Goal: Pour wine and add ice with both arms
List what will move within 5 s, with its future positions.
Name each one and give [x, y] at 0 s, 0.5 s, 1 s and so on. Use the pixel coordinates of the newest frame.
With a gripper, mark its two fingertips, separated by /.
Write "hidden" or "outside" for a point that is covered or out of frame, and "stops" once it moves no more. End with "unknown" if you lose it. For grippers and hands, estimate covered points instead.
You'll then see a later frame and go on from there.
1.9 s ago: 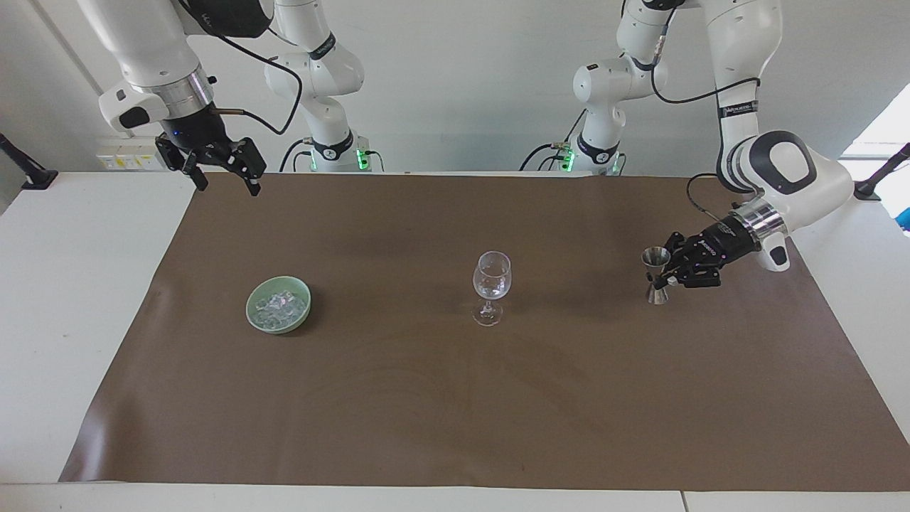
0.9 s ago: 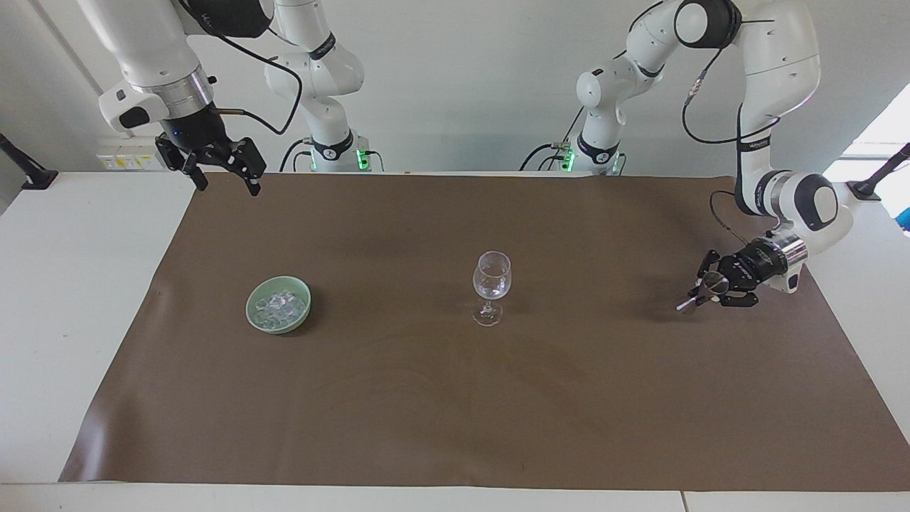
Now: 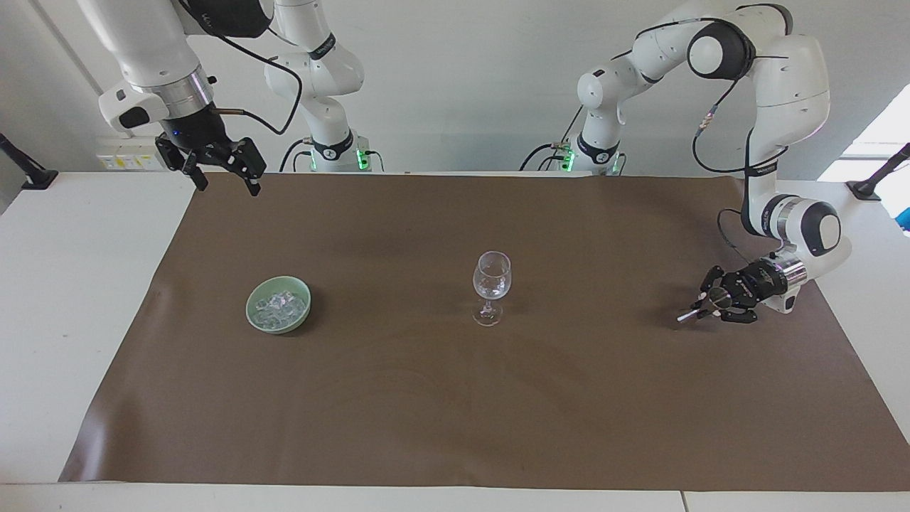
steel jigger: [704, 304] [700, 303] [698, 303] [689, 304] [678, 304] [671, 303] [663, 304] stops
robot's left gripper: [701, 316]/[696, 308] [696, 314]/[690, 306] [693, 315]/[688, 307] [685, 314]/[680, 306] [676, 313]/[671, 306] [667, 313]/[662, 305] [660, 312]/[655, 305] [660, 313]/[655, 306] [663, 316]/[652, 302] [676, 320]/[655, 290] [692, 314]/[672, 285]
robot's right gripper: [205, 187]/[254, 192] [205, 187]/[254, 192] [205, 187]/[254, 192] [206, 187]/[255, 191] [214, 197]/[263, 201] [229, 245]/[277, 243] [246, 279]/[291, 274] [252, 300]/[294, 296] [249, 302]/[290, 298] [256, 303]/[287, 300] [260, 303]/[286, 300]

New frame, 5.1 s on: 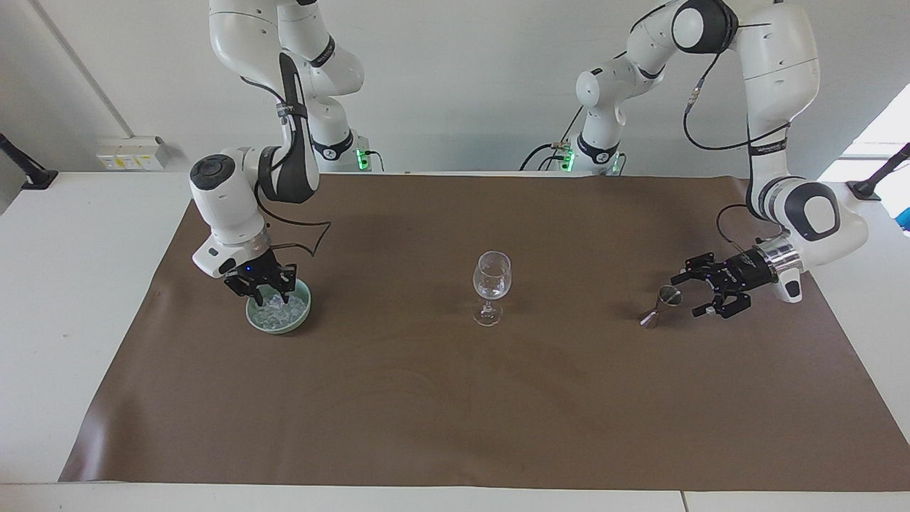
clear ice cube: [273, 302] [273, 302] [272, 301] [269, 291] [281, 259] [385, 236] [444, 252] [489, 260] [497, 261] [494, 273] [492, 285]
robot's left gripper: [695, 313]/[675, 284] [721, 309]/[711, 283] [727, 299]/[736, 281] [734, 289]/[766, 280] [723, 262]/[769, 260] [716, 210]/[761, 209] [727, 175]/[775, 173] [725, 186]/[773, 185] stops
robot's right gripper: [261, 303]/[285, 301] [265, 303]/[281, 302] [267, 304]/[277, 303] [265, 289]/[276, 288] [287, 249]/[298, 250] [381, 238]/[392, 239] [456, 250]/[467, 251] [491, 262]/[502, 263] [492, 265]/[503, 266] [488, 265]/[507, 267] [470, 262]/[512, 266]

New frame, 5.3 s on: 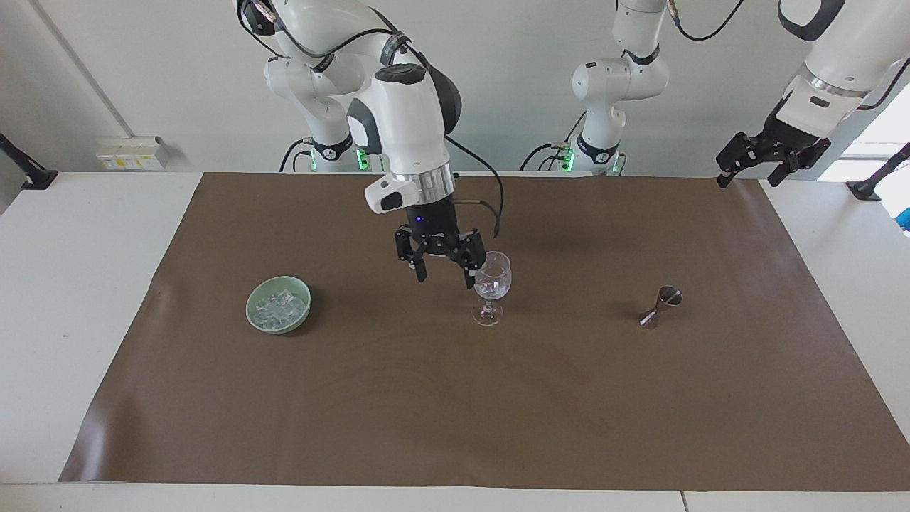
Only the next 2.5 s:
robot's right gripper: [426, 279]/[470, 285] [342, 287]/[388, 298] [268, 256]/[313, 268] [223, 227]/[270, 237] [218, 216]/[266, 223] [222, 199]/[270, 206]

